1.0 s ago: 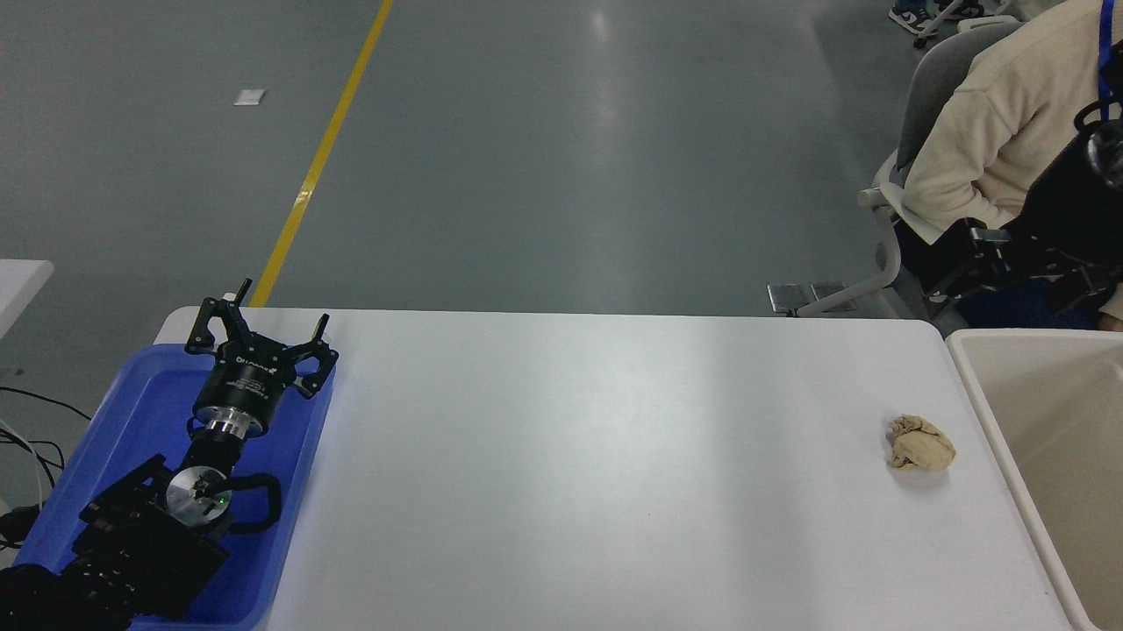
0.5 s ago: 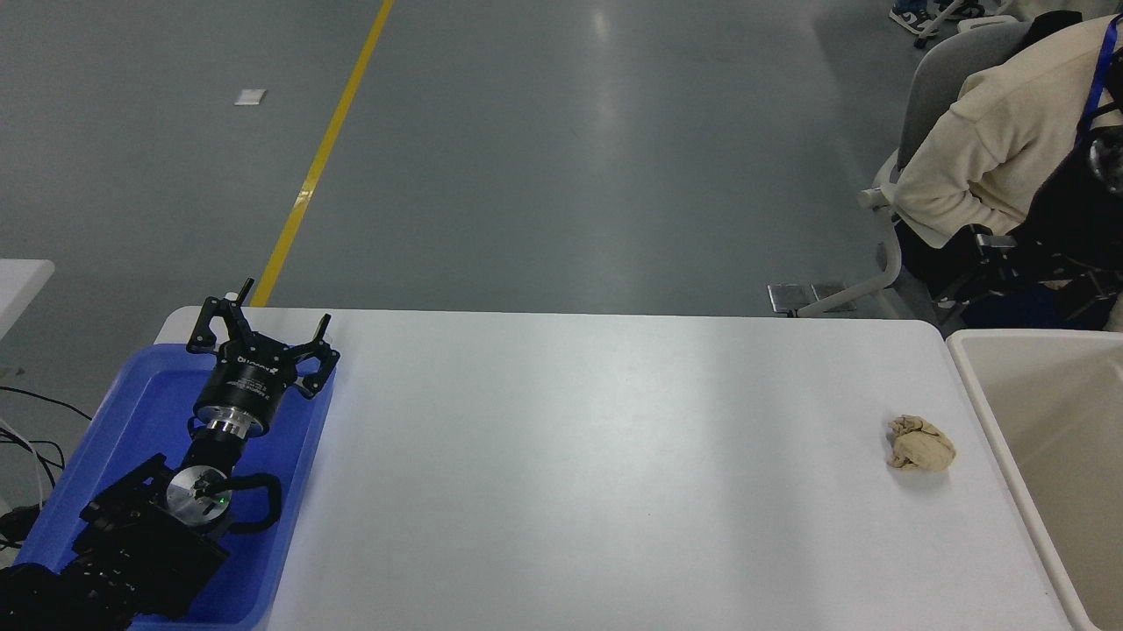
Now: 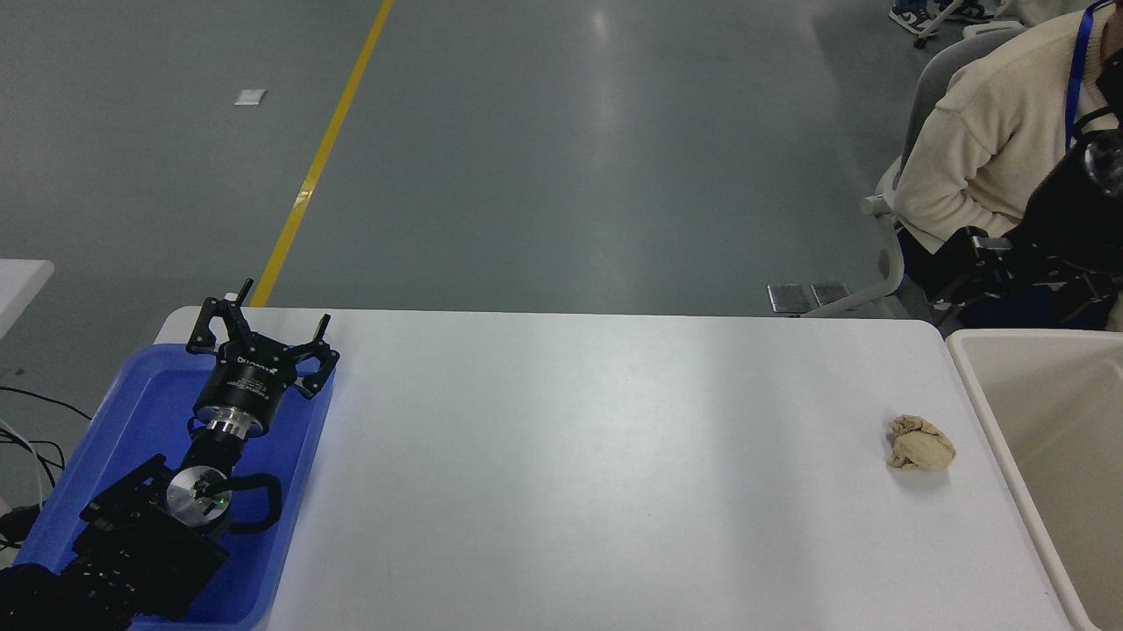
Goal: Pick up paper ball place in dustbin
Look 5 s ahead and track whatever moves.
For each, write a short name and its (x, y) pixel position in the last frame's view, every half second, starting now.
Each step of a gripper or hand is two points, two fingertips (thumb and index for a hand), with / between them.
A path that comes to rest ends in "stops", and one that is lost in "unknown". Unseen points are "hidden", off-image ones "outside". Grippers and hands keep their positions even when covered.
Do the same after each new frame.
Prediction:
crumpled brown paper ball: (921, 443) (921, 443) (921, 443) (921, 443) (921, 443) (936, 445) (949, 447) (972, 453) (970, 452) (922, 411) (937, 296)
robot's right gripper: (943, 315)/(1056, 309) (949, 315)/(1063, 311) (950, 335)/(1061, 334) (917, 384)/(1004, 401) (872, 413)/(945, 425) (895, 443)/(967, 448) (946, 452)/(947, 452) (972, 469)/(972, 469) (973, 476)/(973, 476) (920, 432)/(920, 432) (929, 311)/(929, 311)

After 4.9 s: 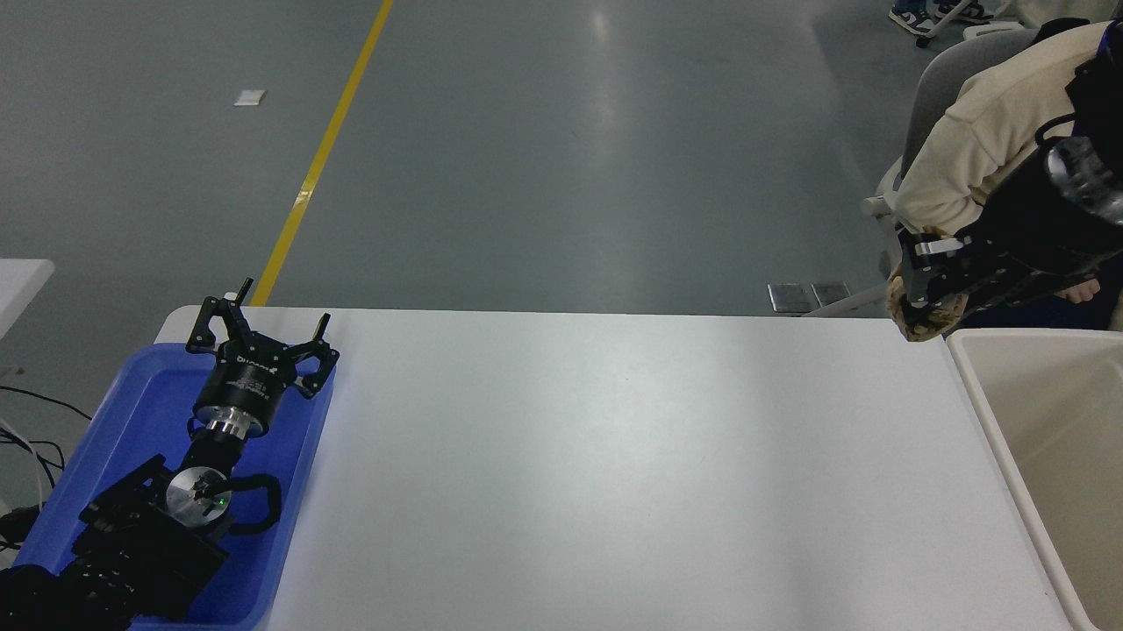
crumpled brown paper ball: (925, 298) (1004, 286) hidden hidden hidden hidden (1091, 510) hidden hidden hidden hidden
seated person's hand: (1095, 282)/(1091, 298) (1095, 286)/(1091, 300) (1093, 282)/(1091, 301) (1098, 284)/(1095, 301) (1095, 282)/(1091, 301) (1095, 282)/(1091, 301) (1107, 310)/(1115, 327) outside outside outside outside
robot's right gripper: (921, 319)/(921, 319) (988, 296)/(988, 296) outside outside outside outside outside outside outside (968, 356)/(965, 423) (919, 234)/(871, 293)

